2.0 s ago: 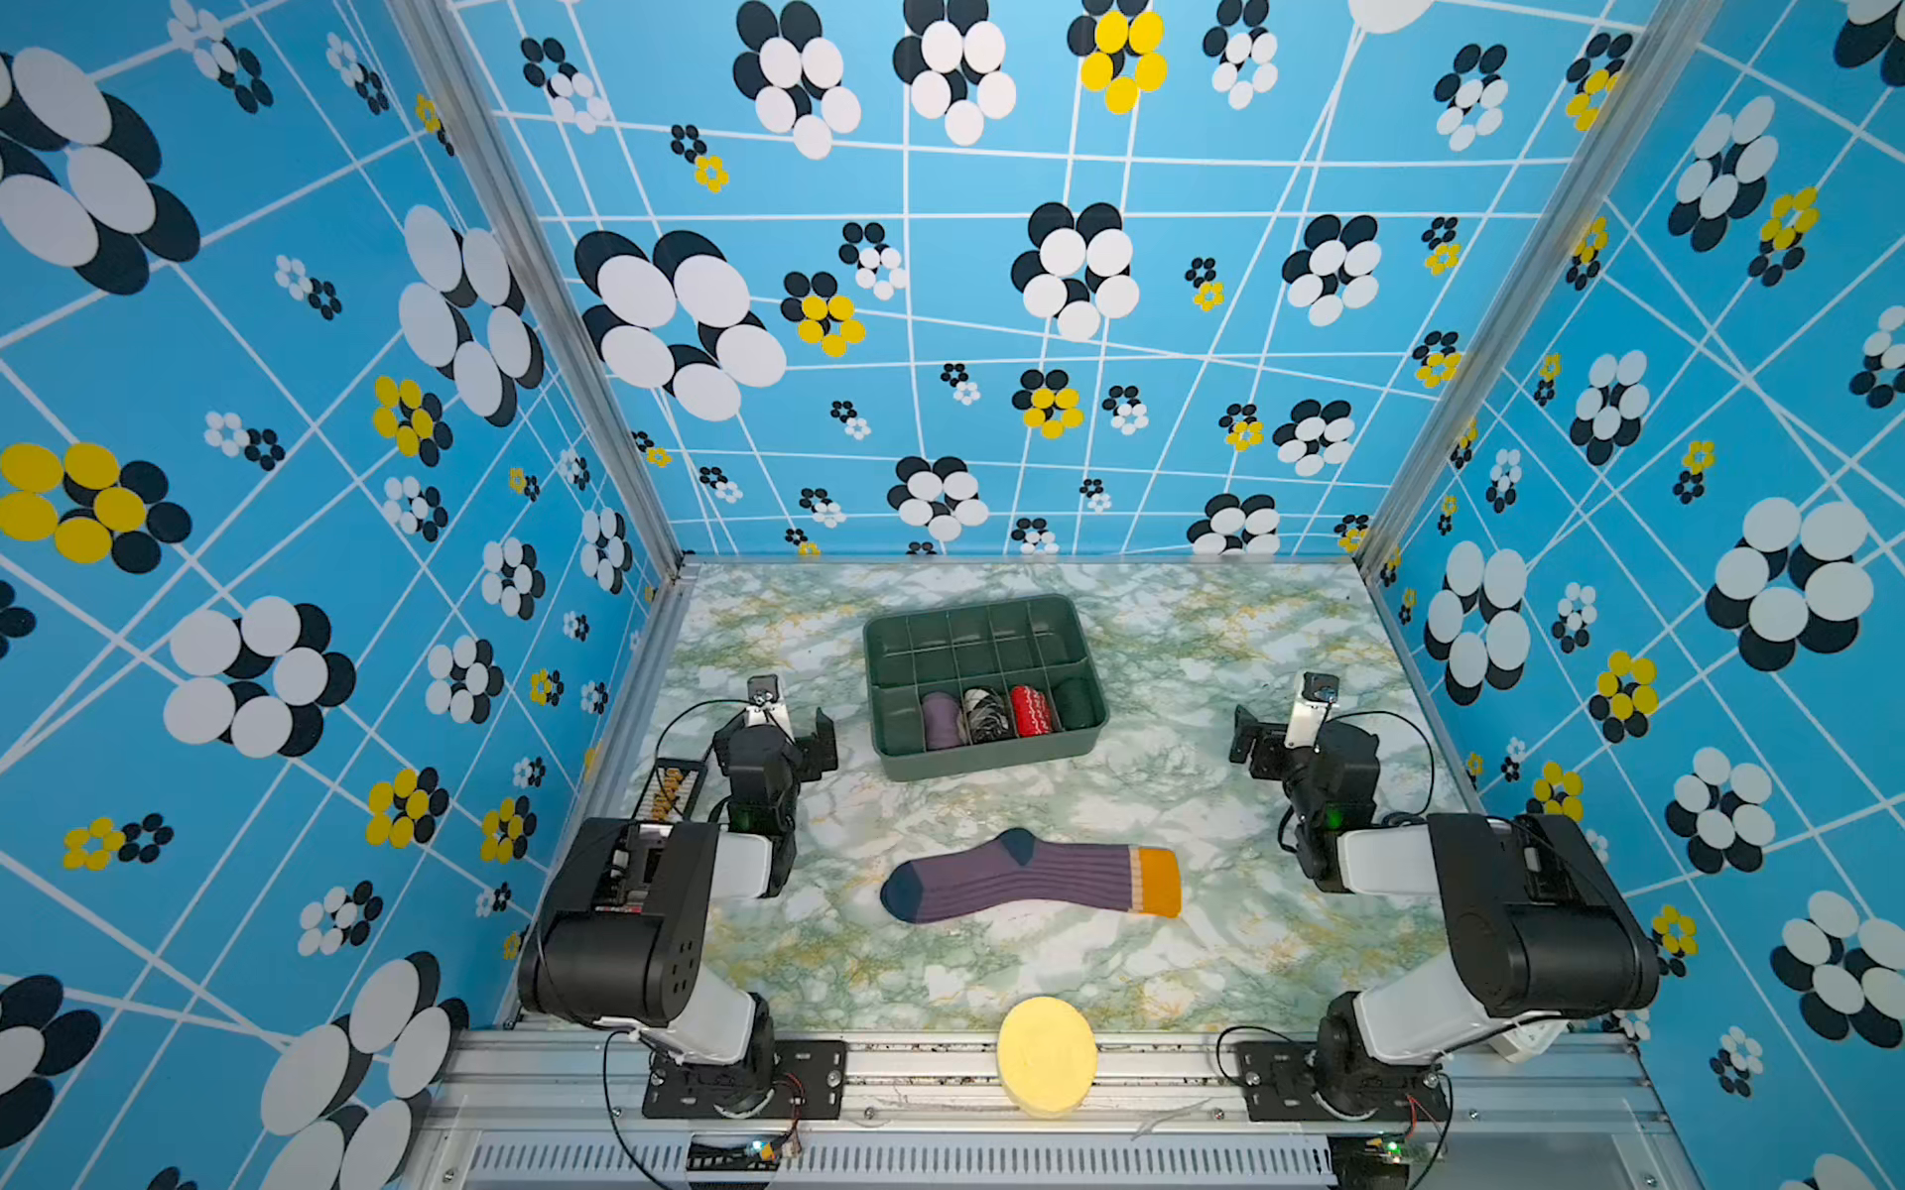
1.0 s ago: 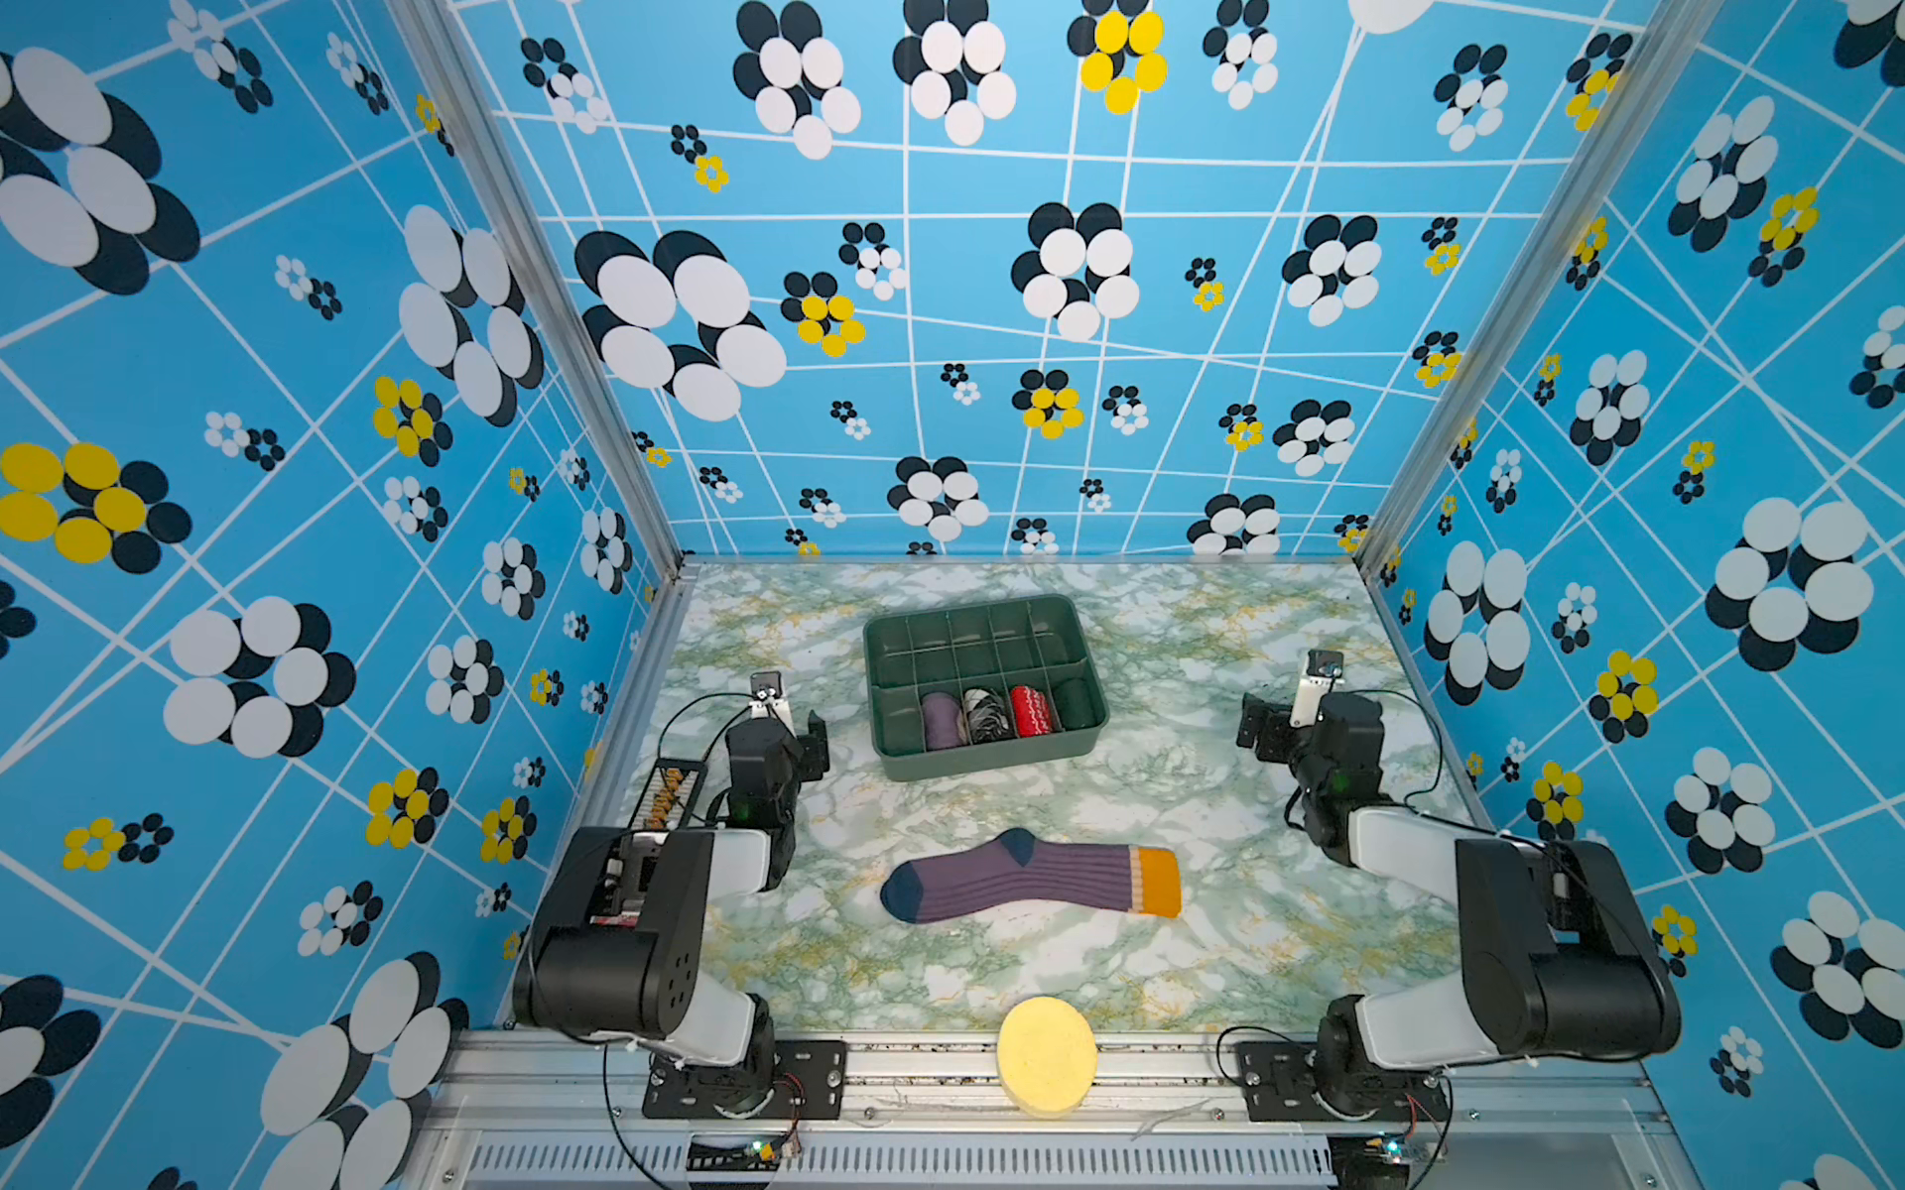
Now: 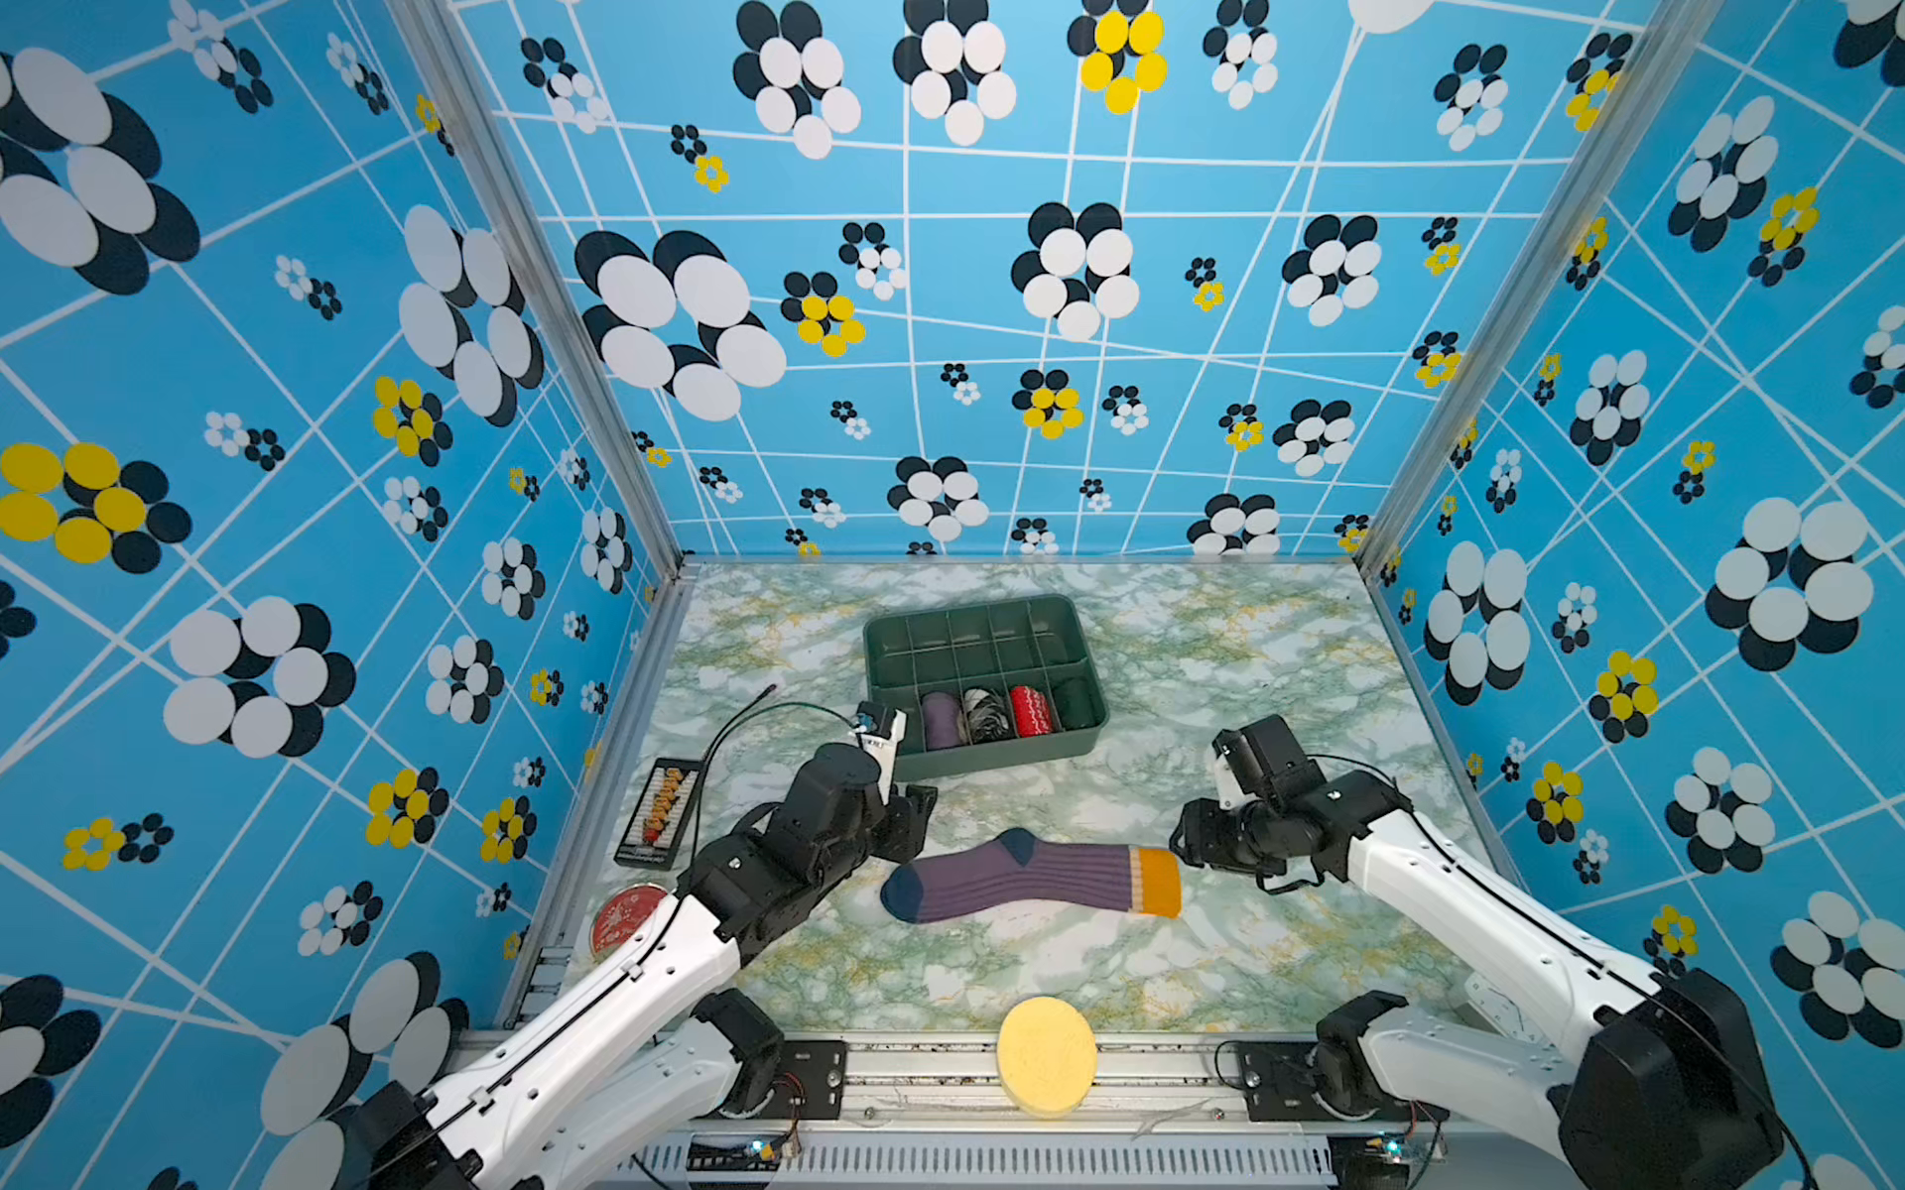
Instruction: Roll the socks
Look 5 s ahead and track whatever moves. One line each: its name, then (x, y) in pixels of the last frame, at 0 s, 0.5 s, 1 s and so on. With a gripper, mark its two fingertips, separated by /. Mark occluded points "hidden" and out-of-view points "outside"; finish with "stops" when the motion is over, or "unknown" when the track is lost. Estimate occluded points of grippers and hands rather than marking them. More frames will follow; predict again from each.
purple sock with orange cuff: (1030, 878) (1030, 878) (1030, 878) (1030, 878) (1030, 878) (1027, 877) (1013, 875) (989, 875) (981, 875) stops
robot's left gripper: (897, 783)/(934, 792) (896, 811)/(933, 817) (900, 813)/(937, 819) (903, 814)/(939, 820) (903, 815)/(938, 820) (902, 815)/(936, 820) (902, 813)/(935, 818) (900, 810)/(935, 815) (900, 815)/(934, 820) (897, 828)/(930, 832) (898, 833)/(931, 837)
robot's right gripper: (1172, 843)/(1210, 850) (1175, 903)/(1205, 912) (1164, 897)/(1190, 907) (1159, 889)/(1179, 896) (1164, 890)/(1171, 893) (1167, 896)/(1169, 896) (1144, 874)/(1145, 874) (1095, 864)/(1096, 864) (1068, 864)/(1069, 864) (1053, 869)/(1054, 868) (1047, 880)/(1048, 880)

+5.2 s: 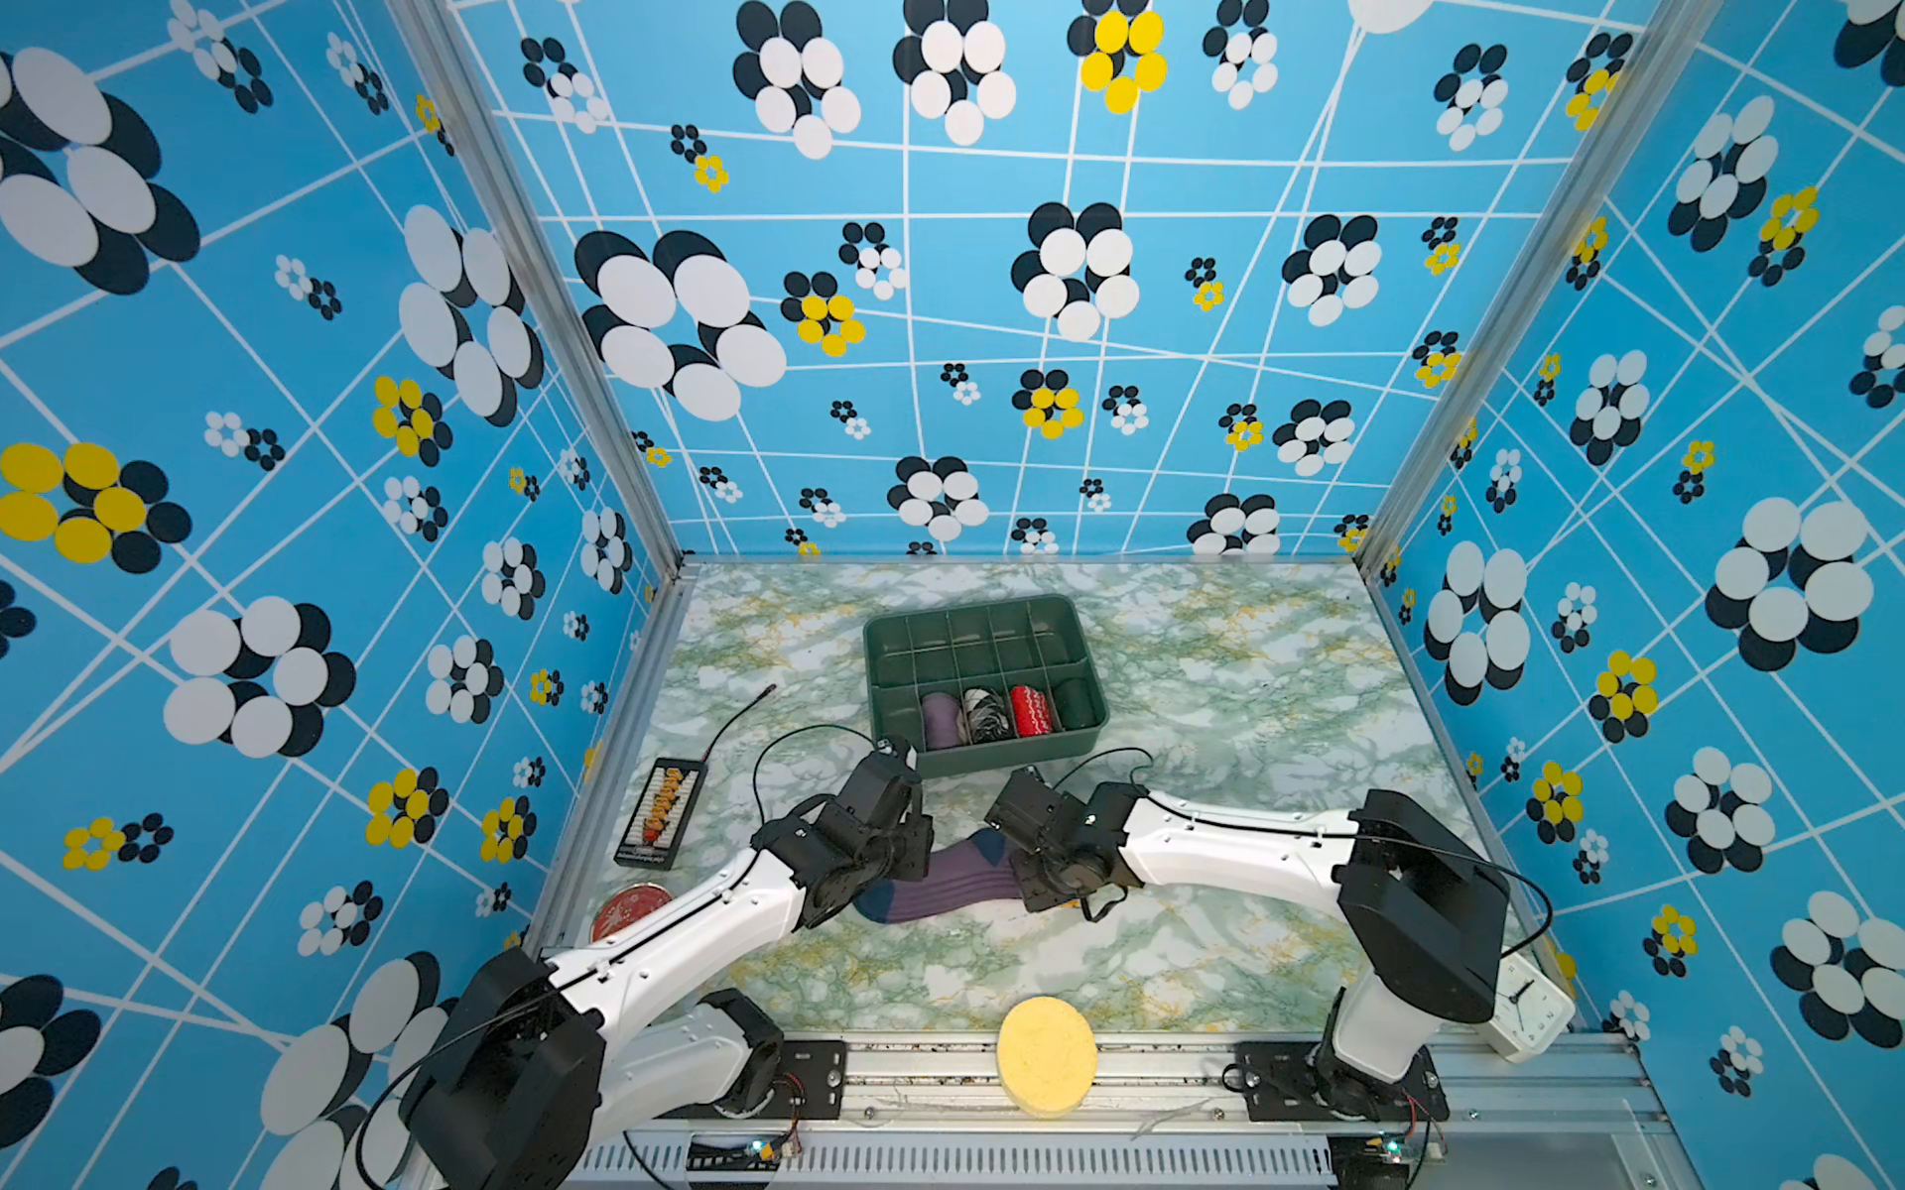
robot's left gripper: (898, 834)/(931, 837) (899, 834)/(932, 838) (935, 835)/(960, 840) (998, 842)/(1009, 846) (1015, 846)/(1015, 846) (1024, 847)/(1024, 847) (1019, 854)/(1019, 854) (1004, 868)/(1004, 868) (999, 879)/(999, 879) (1015, 845)/(1023, 848) (1042, 849)/(1042, 849)
robot's right gripper: (1036, 883)/(1048, 878) (1014, 873)/(1035, 867) (1067, 851)/(1070, 851) (1045, 885)/(1046, 885) (1035, 890)/(1035, 890) (1048, 852)/(1053, 852) (1039, 857)/(1043, 857) (1038, 856)/(1041, 856) (1040, 847)/(1043, 847) (1042, 815)/(1060, 817) (1107, 828)/(1119, 830)

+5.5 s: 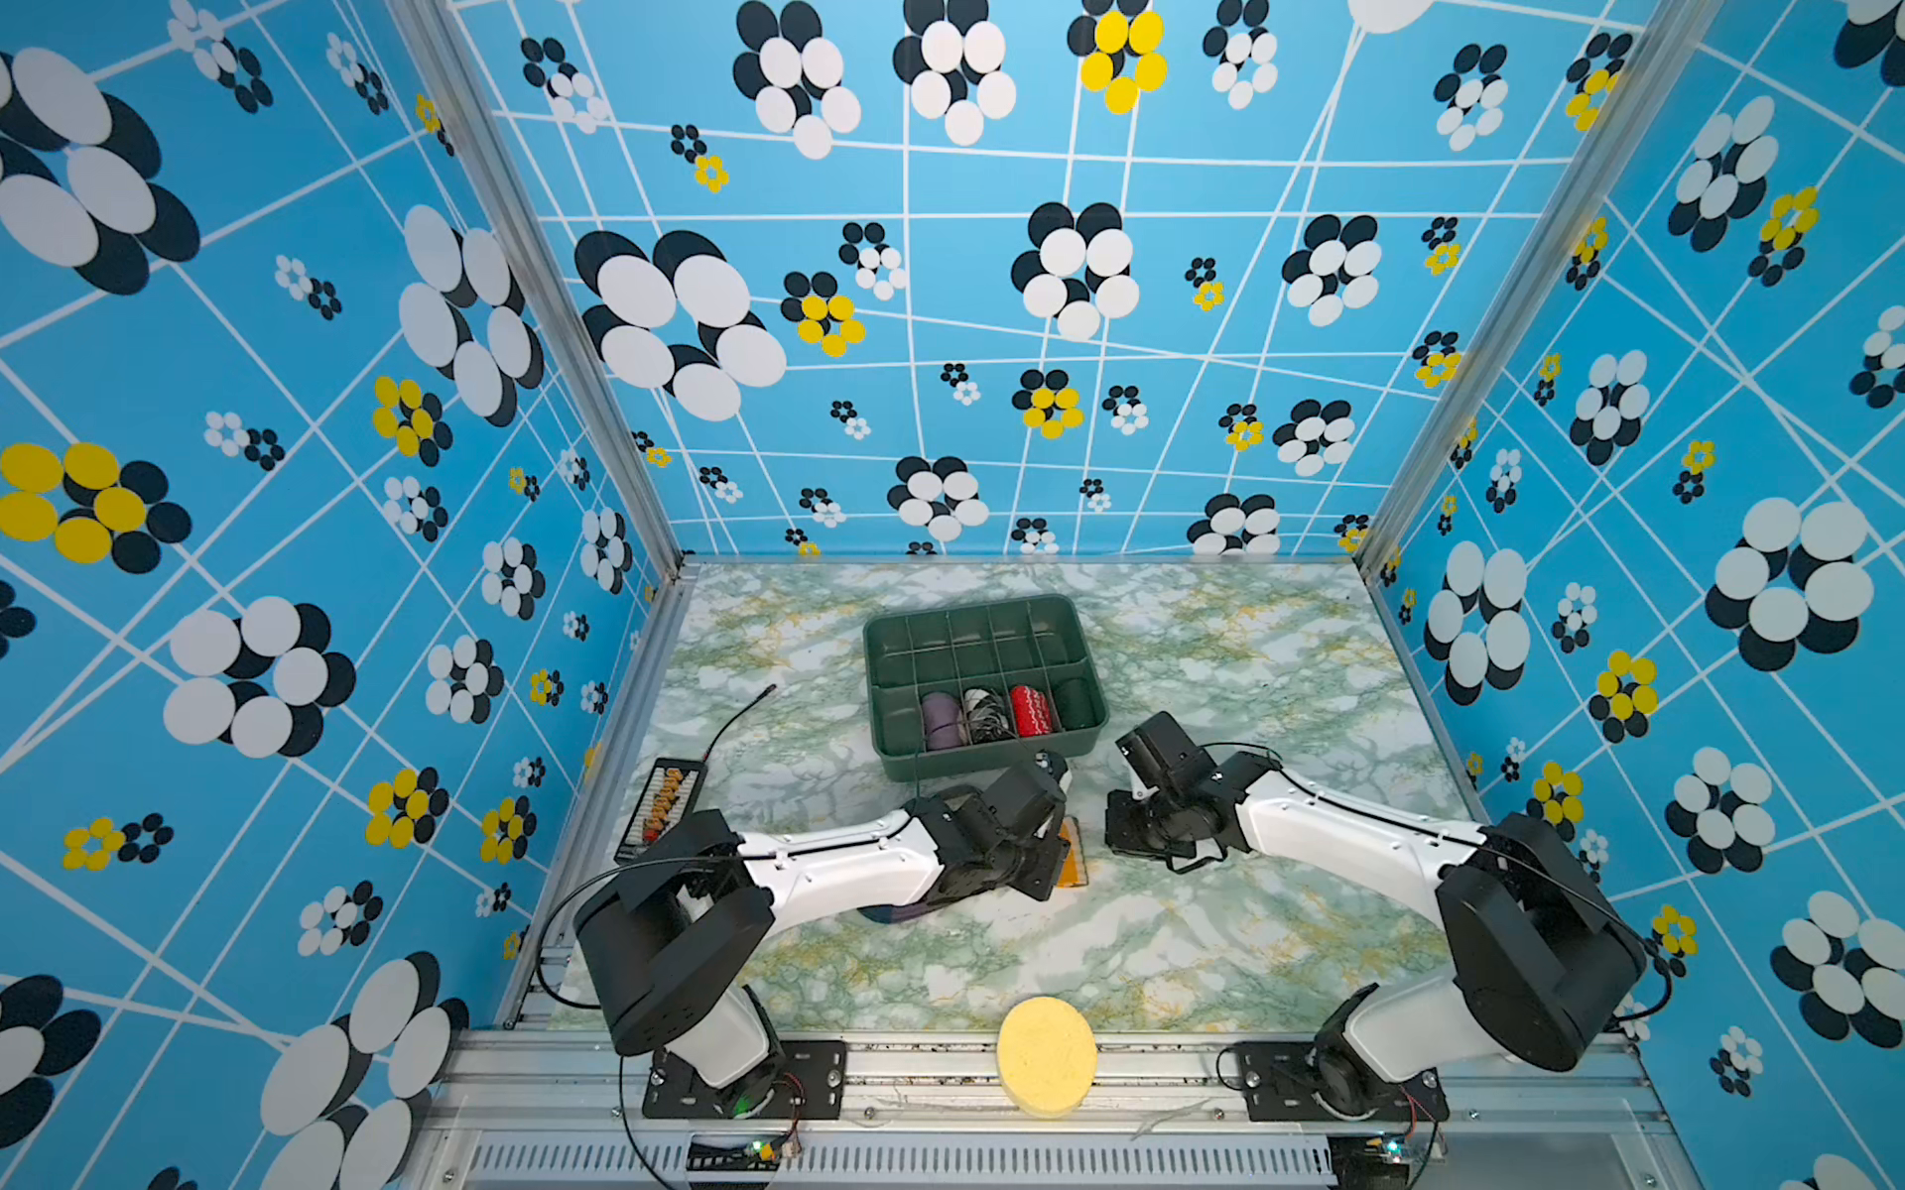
robot's left gripper: (1052, 858)/(1052, 858) (1050, 855)/(1050, 855) (1044, 860)/(1044, 860) (1041, 855)/(1041, 855) (1040, 852)/(1040, 852) (1030, 846)/(1030, 846) (1023, 846)/(1023, 846) stops
robot's right gripper: (1108, 839)/(1120, 841) (1101, 842)/(1112, 844) (1096, 842)/(1107, 844) (1092, 853)/(1102, 854) (1082, 849)/(1091, 850) (1071, 841)/(1079, 842) (1065, 839)/(1074, 840) (1057, 832)/(1073, 834) (1046, 839)/(1065, 843) (1035, 837)/(1053, 840) (1040, 838)/(1044, 839)

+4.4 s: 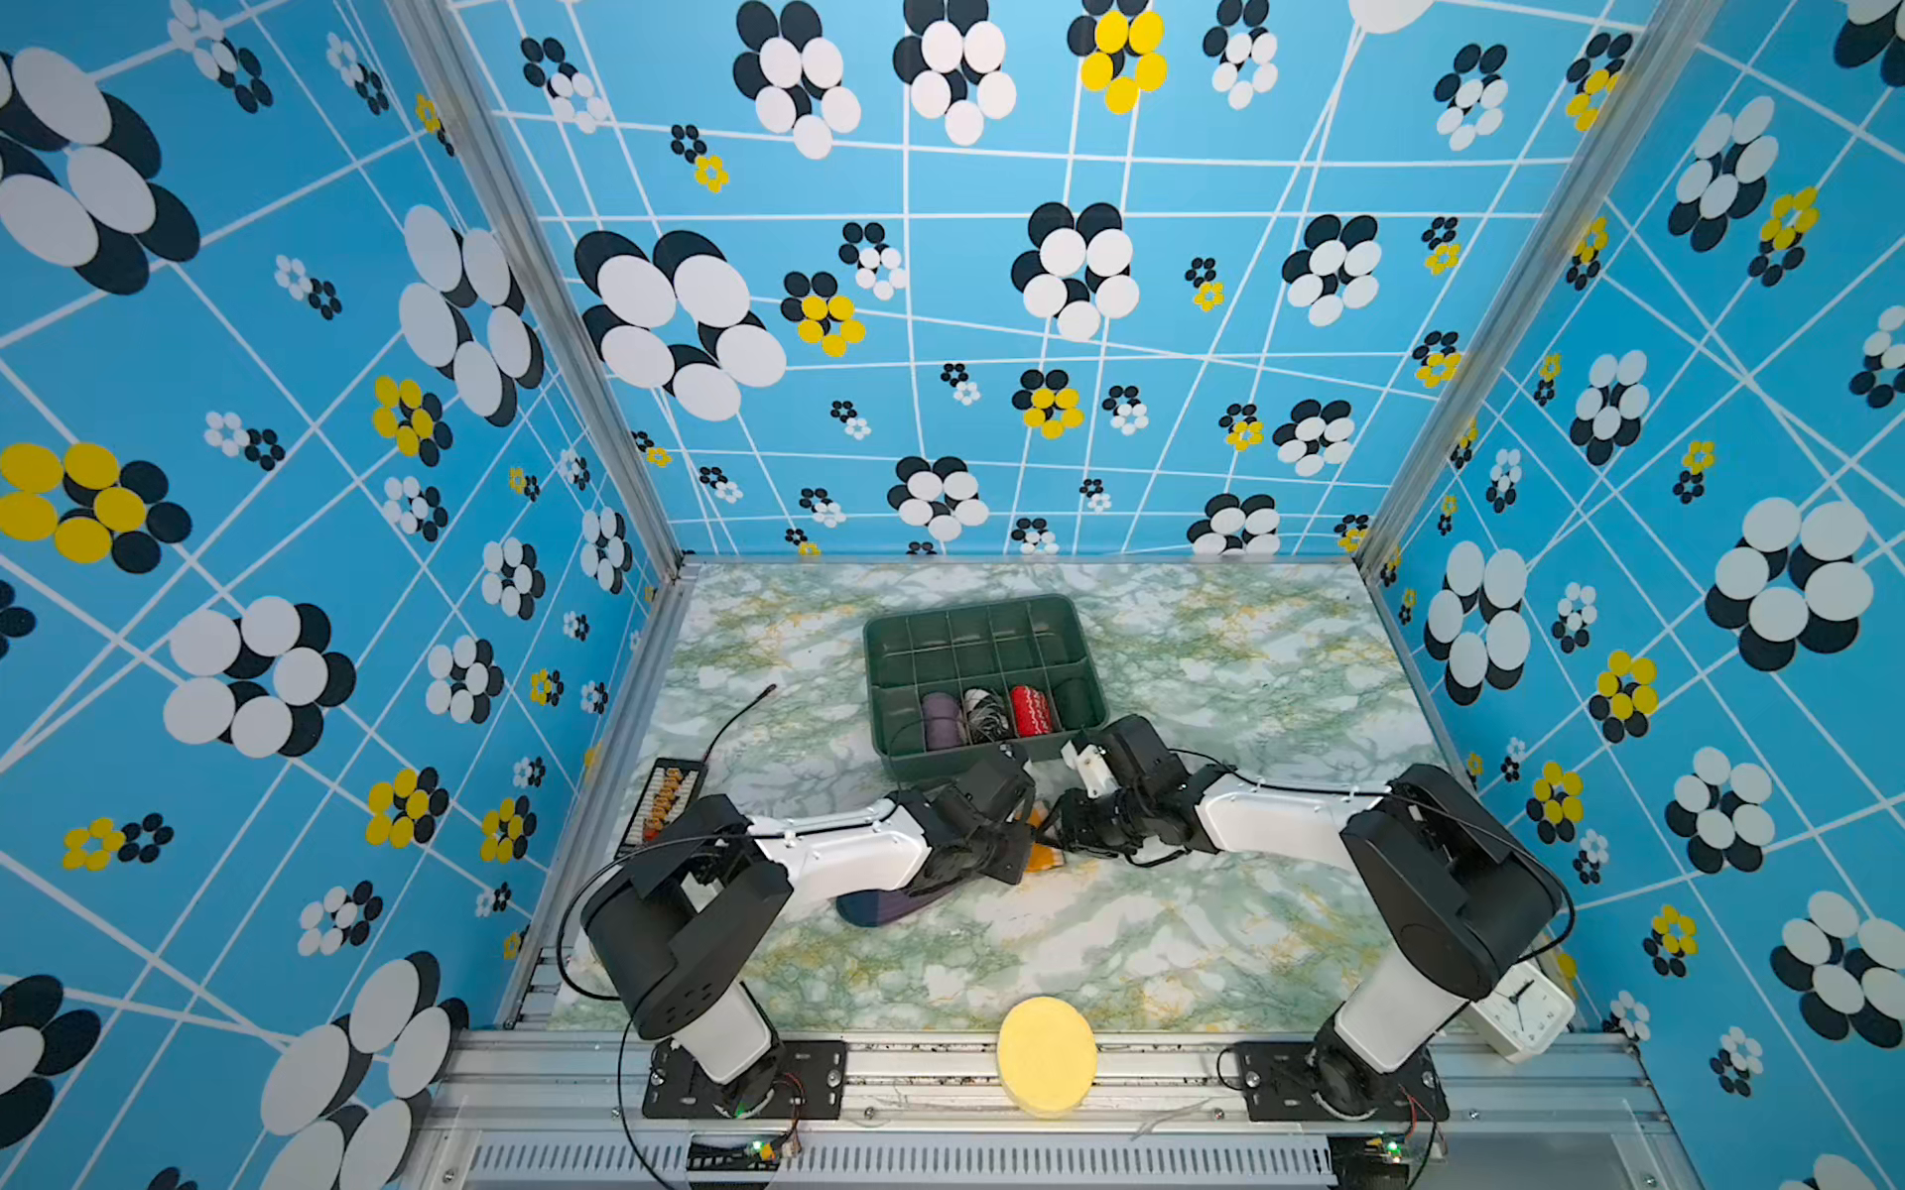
purple sock with orange cuff: (952, 869) (952, 869) (971, 864) (1002, 856) (1014, 851) (1006, 852) (998, 854) stops
robot's left gripper: (1015, 846)/(1015, 846) (1013, 845)/(1013, 845) (1013, 848)/(1013, 848) (1017, 840)/(1017, 840) (997, 862)/(997, 862) (990, 864)/(990, 864) (984, 864)/(984, 864) stops
robot's right gripper: (1037, 837)/(1055, 841) (1039, 838)/(1046, 839) (1055, 836)/(1057, 836) (1099, 838)/(1101, 838) (1116, 826)/(1119, 826) (1108, 822)/(1111, 821) (1101, 829)/(1106, 826) (1093, 830)/(1098, 827) (1080, 838)/(1089, 833) (1063, 847)/(1075, 840) (1045, 847)/(1062, 841)

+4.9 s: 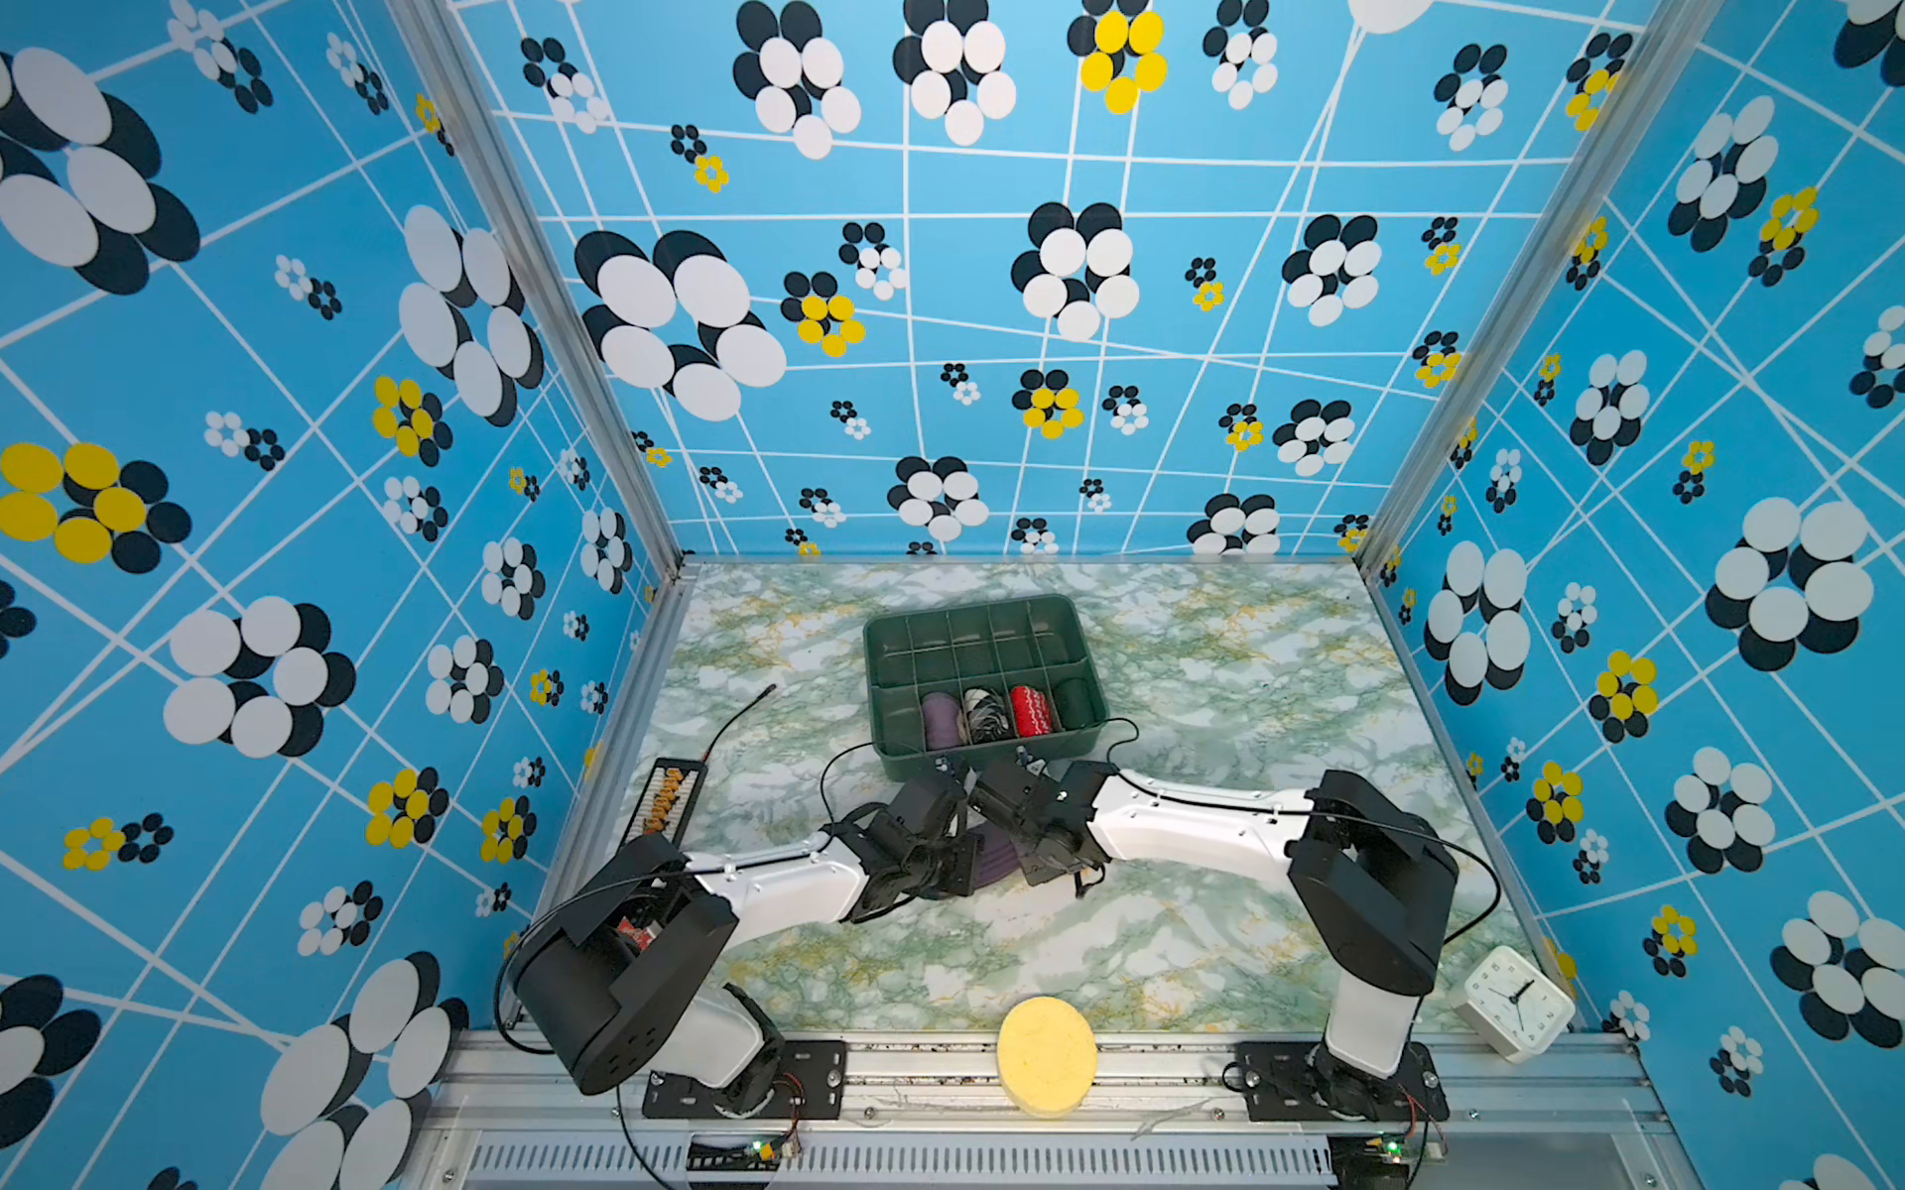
purple sock with orange cuff: (982, 851) (988, 848) (982, 848) (971, 848) (960, 848) (945, 848) stops
robot's left gripper: (975, 858)/(975, 858) (975, 859)/(975, 859) (971, 861)/(971, 861) (940, 856)/(940, 856) (955, 837)/(955, 837) (975, 821)/(975, 821) (1001, 817)/(1001, 817) (984, 830)/(984, 830) (972, 842)/(972, 842) stops
robot's right gripper: (1049, 849)/(1064, 842) (1039, 844)/(1064, 839) (1019, 842)/(1047, 839) (1013, 842)/(1040, 840) (1004, 839)/(1030, 839) (1005, 841)/(1013, 841) (1004, 841)/(1006, 841) (1006, 840)/(1007, 840) (1007, 838)/(1008, 838) (1014, 825)/(1016, 826) (1014, 824)/(1017, 825)

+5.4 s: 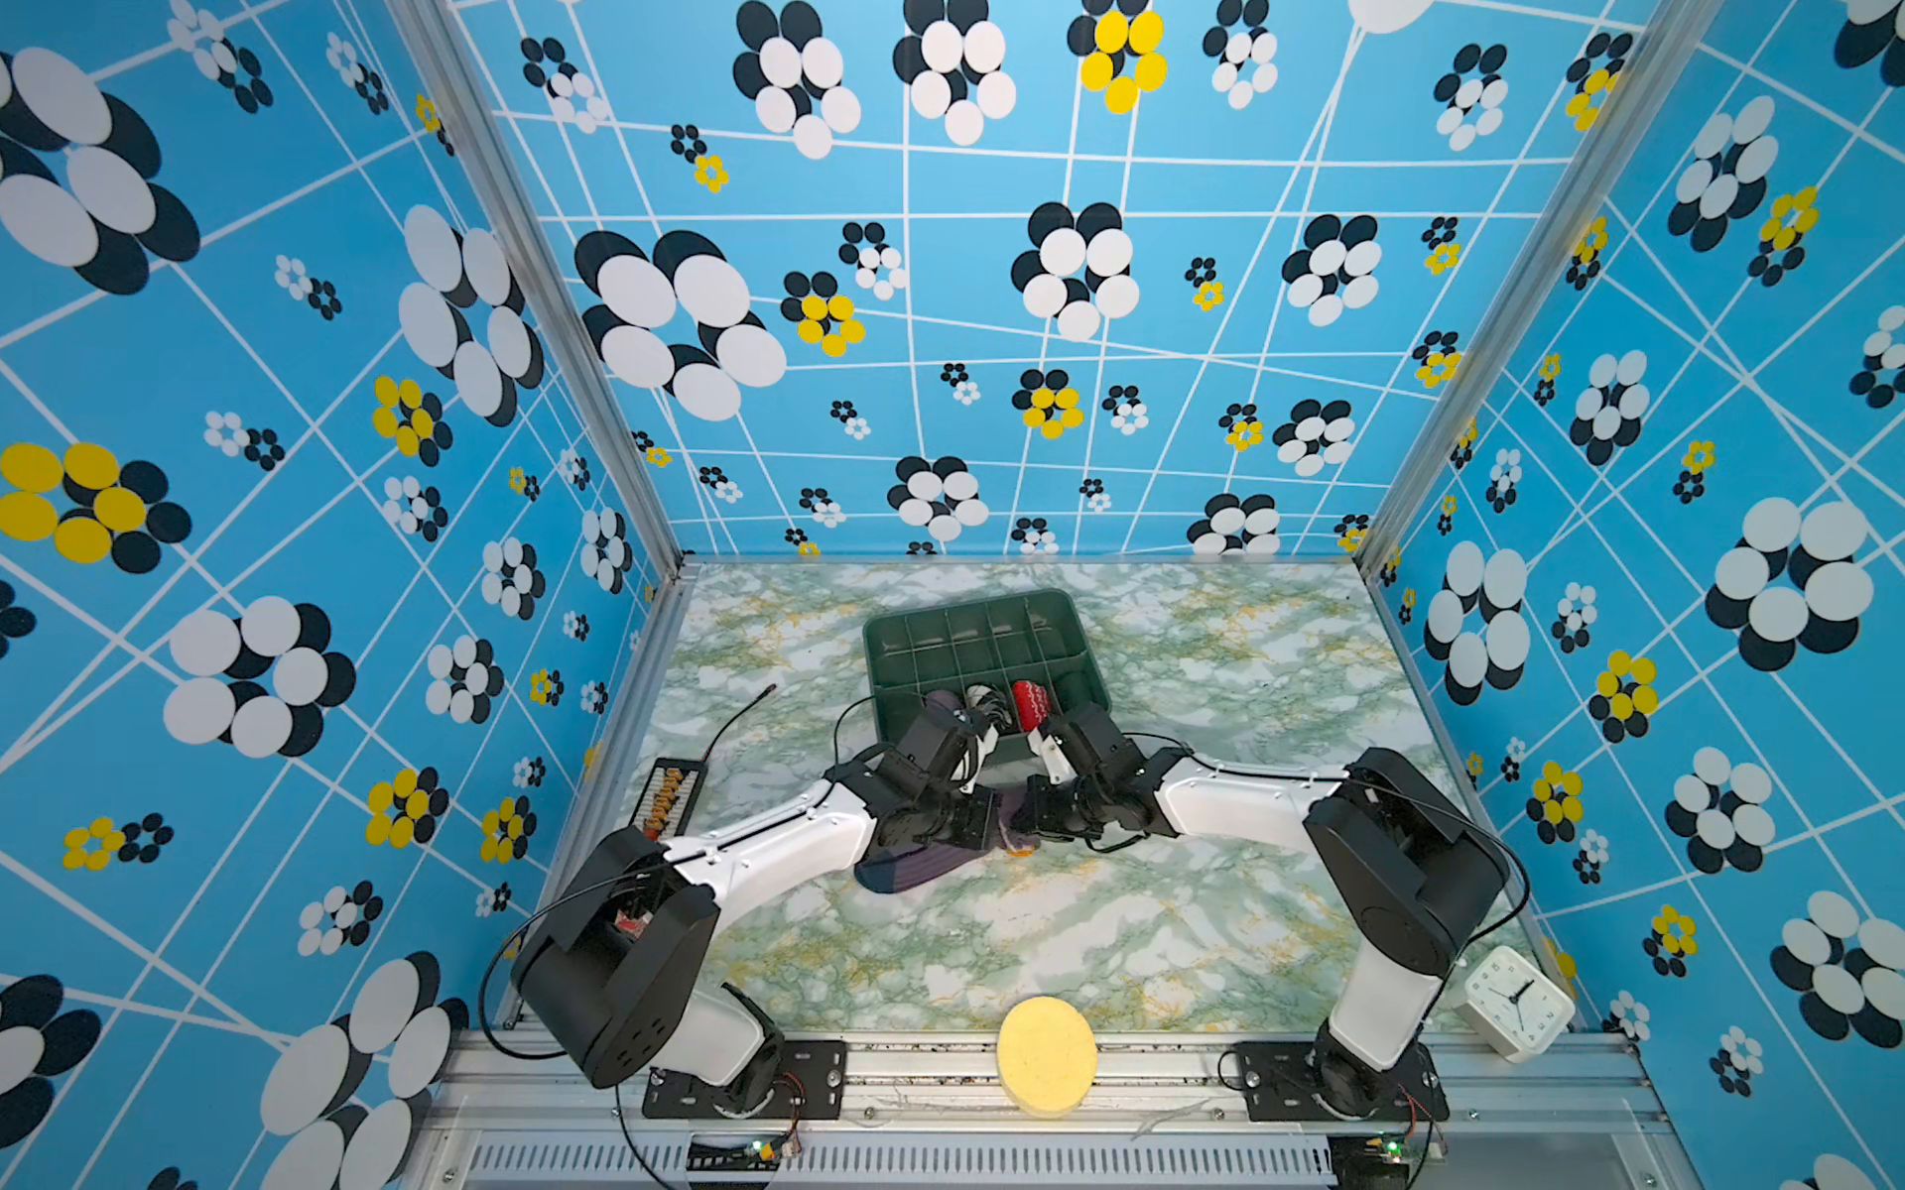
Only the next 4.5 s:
robot's left gripper: (996, 823)/(996, 823) (1021, 794)/(1021, 794) (1019, 808)/(1019, 808) stops
robot's right gripper: (1016, 826)/(1018, 826) (1017, 826)/(1019, 826) (1019, 826)/(1020, 826) (1025, 824)/(1028, 824) (1028, 833)/(1033, 833) (1023, 838)/(1027, 839) (1018, 839)/(1025, 841) (1036, 813)/(1048, 816) (1050, 832)/(1062, 837) (1041, 826)/(1053, 832)

